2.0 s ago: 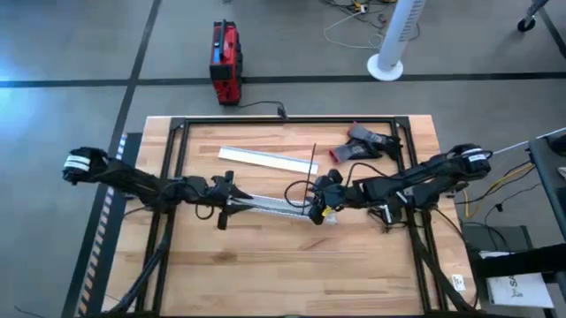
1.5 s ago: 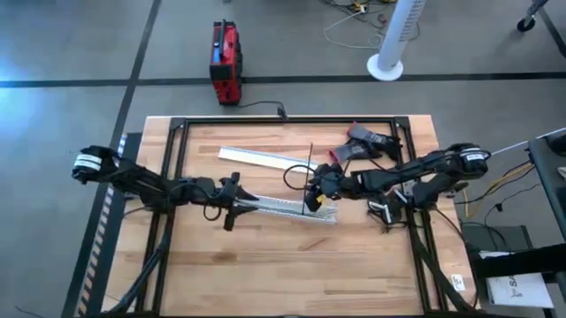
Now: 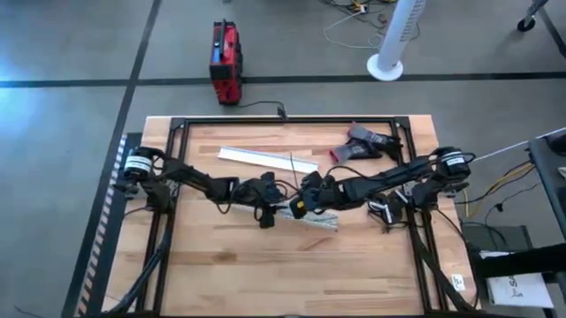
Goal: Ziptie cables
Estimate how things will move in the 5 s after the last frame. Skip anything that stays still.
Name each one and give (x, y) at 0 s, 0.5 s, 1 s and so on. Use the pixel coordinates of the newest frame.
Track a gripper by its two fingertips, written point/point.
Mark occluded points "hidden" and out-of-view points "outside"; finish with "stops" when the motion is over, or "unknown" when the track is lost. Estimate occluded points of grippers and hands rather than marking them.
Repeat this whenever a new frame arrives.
black zip tie: (295, 185) (287, 188) (286, 185) (283, 189) (283, 193) (284, 197) (284, 199) (284, 199) (284, 199) (284, 192) (284, 189)
right gripper: (289, 201)/(290, 196) (277, 206)/(277, 201) (277, 206)/(277, 201) (275, 209)/(275, 205) stops

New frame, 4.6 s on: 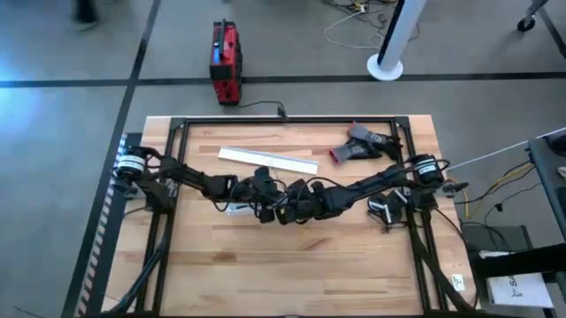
white slotted cable duct: (282, 207) (282, 206) (282, 206) (282, 206) (282, 207) (282, 209) (282, 211) (281, 211) (274, 226) stops
black zip tie: (284, 190) (284, 189) (284, 188) (283, 187) (284, 192) (284, 196) (282, 201) (281, 208) (279, 218) stops
thin cable bundle: (286, 208) (286, 207) (286, 207) (286, 207) (286, 207) (286, 210) (286, 213) (286, 213) (283, 227) stops
left gripper: (283, 203)/(283, 200) (283, 202)/(283, 199) (284, 202)/(284, 198) (284, 202)/(284, 198) (284, 202)/(284, 199) (284, 205)/(284, 202) (284, 208)/(284, 205) (281, 211)/(281, 208) (272, 222)/(272, 217) (269, 226)/(272, 213) (263, 220)/(266, 205)
right gripper: (272, 208)/(272, 203) (272, 208)/(272, 204) (272, 208)/(272, 204) (272, 208)/(272, 204) (274, 208)/(275, 203) (279, 210)/(279, 206) (278, 212)/(278, 208) (282, 211)/(283, 206) (294, 190)/(296, 179) (305, 175)/(308, 163) (309, 174)/(312, 163)

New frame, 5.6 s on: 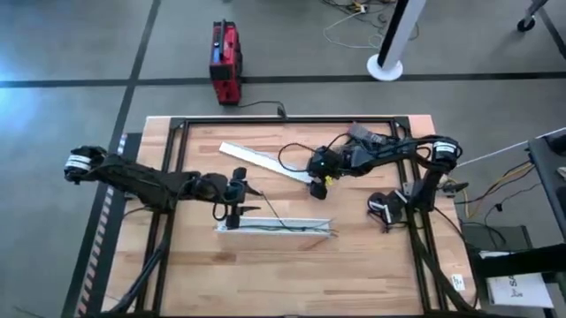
white duct cover strip: (268, 163) (265, 178) (262, 180) (261, 180) (261, 179) (261, 180) (262, 182) (264, 181) (261, 183) (257, 192) (254, 194)
left gripper: (261, 208)/(263, 195) (260, 208)/(262, 197) (260, 208)/(262, 197) (260, 208)/(262, 197) (253, 198)/(253, 188) (248, 191)/(247, 182) (247, 189)/(246, 181) (241, 183)/(241, 176) (240, 180)/(239, 168) (252, 191)/(256, 181) (250, 196)/(256, 187)
right gripper: (307, 178)/(309, 172) (303, 195)/(305, 188) (301, 196)/(303, 190) (292, 193)/(294, 184) (284, 192)/(287, 179) (282, 192)/(286, 178) (284, 192)/(287, 178) (285, 186)/(282, 174) (276, 185)/(273, 179) (272, 192)/(269, 186) (268, 195)/(266, 190)

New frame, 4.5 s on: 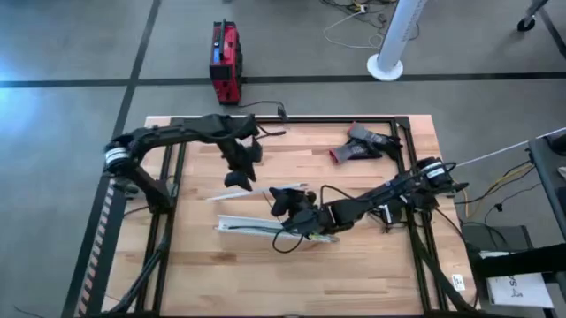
white duct cover strip: (257, 192) (254, 194) (251, 196) (252, 199) (252, 201) (256, 192) (256, 193) (257, 192) (261, 187) (266, 177) (254, 183)
left gripper: (252, 191)/(256, 181) (250, 196)/(256, 187) (248, 201)/(256, 193) (247, 201)/(253, 196) (247, 202)/(249, 198) (235, 198)/(237, 194) (227, 208)/(231, 204) (235, 209)/(239, 202) (239, 204)/(244, 193) (239, 198)/(245, 182) (244, 192)/(249, 173)
right gripper: (272, 192)/(269, 186) (268, 195)/(266, 190) (265, 199)/(263, 194) (265, 200)/(263, 195) (264, 201)/(263, 196) (271, 191)/(268, 186) (271, 195)/(269, 191) stops

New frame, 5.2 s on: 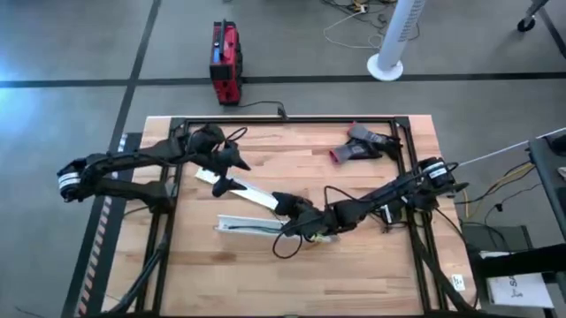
white duct cover strip: (245, 191) (255, 193) (263, 196) (257, 191) (251, 190) (251, 194) (252, 194) (253, 190) (254, 185) (261, 186) (270, 196)
left gripper: (247, 189)/(251, 170) (241, 192)/(245, 178) (239, 194)/(242, 185) (243, 193)/(245, 184) (247, 191)/(249, 185) (253, 189)/(254, 183) (259, 184)/(257, 177) (261, 182)/(259, 178) (262, 180)/(261, 176) (267, 183)/(266, 180) (273, 198)/(271, 194)
right gripper: (274, 197)/(272, 193) (277, 199)/(275, 193) (281, 201)/(279, 193) (283, 194)/(281, 189) (283, 191)/(283, 187) (284, 194)/(284, 188) (282, 194)/(283, 186) (282, 187)/(283, 180) (285, 177)/(288, 169) (290, 176)/(293, 165) (292, 190)/(294, 177)

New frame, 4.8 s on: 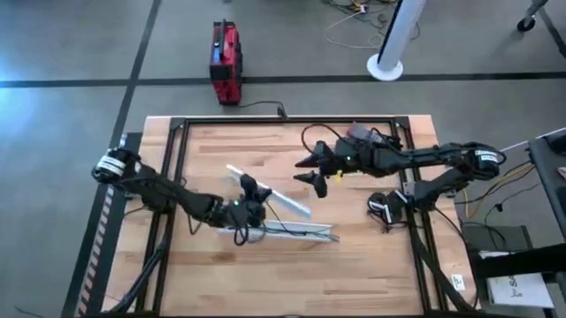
white slotted cable duct: (275, 228) (274, 238) (273, 246) stops
white duct cover strip: (268, 192) (274, 203) (278, 212) (278, 211) (277, 211) (271, 208) (265, 204) (263, 198) (267, 200) (271, 218) (275, 240)
black zip tie: (279, 219) (275, 225) (272, 231) stops
thin cable bundle: (283, 231) (283, 239) (283, 246) stops
left gripper: (272, 192)/(270, 188) (274, 207)/(272, 204) (271, 219)/(269, 216) (253, 216)/(252, 212) (246, 213)/(246, 210) (245, 215)/(245, 213) (241, 219)/(241, 216) (226, 215)/(226, 209) (215, 206)/(215, 190) (227, 219)/(229, 201) (236, 246)/(247, 232)
right gripper: (293, 178)/(294, 165) (292, 208)/(293, 195) (290, 233)/(291, 220) (284, 234)/(289, 225) (274, 224)/(286, 217) (273, 220)/(281, 213) (273, 216)/(279, 208) (277, 204)/(279, 198) (277, 198)/(280, 193) (277, 212)/(288, 210) (280, 233)/(289, 229)

